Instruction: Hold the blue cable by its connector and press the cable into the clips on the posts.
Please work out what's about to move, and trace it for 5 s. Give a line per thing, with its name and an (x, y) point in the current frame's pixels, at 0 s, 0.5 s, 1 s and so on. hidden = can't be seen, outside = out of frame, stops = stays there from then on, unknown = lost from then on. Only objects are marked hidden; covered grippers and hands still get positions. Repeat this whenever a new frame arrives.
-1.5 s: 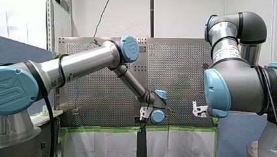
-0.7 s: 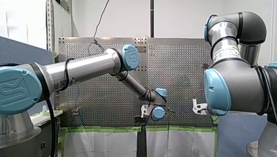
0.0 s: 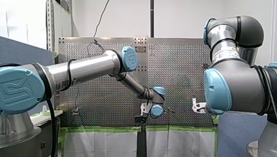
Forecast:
robot's left gripper: (158, 108) (154, 112) (154, 110) (152, 108) (153, 110) (156, 116) (167, 115) (174, 114) (173, 112) (173, 113) (174, 110)

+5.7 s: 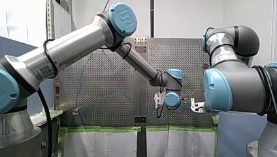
robot's left gripper: (177, 97) (167, 91) (164, 85) (160, 77) (156, 68) (147, 60) (141, 70) (134, 84) (125, 93) (114, 103) (112, 105)
robot's right gripper: (198, 108) (198, 108) (197, 108) (197, 109) (197, 109) (197, 109) (196, 109) (195, 108) (197, 103) (196, 95) (194, 90)

